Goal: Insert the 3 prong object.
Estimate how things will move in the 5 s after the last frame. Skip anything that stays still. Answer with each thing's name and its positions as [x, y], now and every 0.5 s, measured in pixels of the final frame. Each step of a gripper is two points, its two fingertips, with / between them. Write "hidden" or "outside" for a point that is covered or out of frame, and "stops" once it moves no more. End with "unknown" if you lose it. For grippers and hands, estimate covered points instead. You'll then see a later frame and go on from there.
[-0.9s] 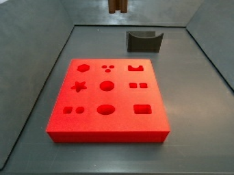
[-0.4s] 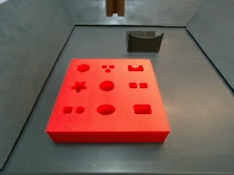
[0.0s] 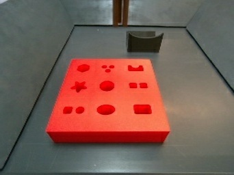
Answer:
brown three-prong peg: [120, 10] [119, 25] [116, 39] [115, 39] [111, 44] [110, 46] [109, 46] [107, 46] [109, 45] [112, 48] [112, 53]
gripper: outside [126, 19]/[111, 21] [121, 33]/[110, 38] [120, 33]/[111, 38] [115, 37]/[107, 43] [115, 40]/[107, 46] [115, 39]/[107, 45] [111, 39]/[102, 46] [115, 37]/[107, 44] [115, 41]/[107, 47] [112, 42]/[104, 49]

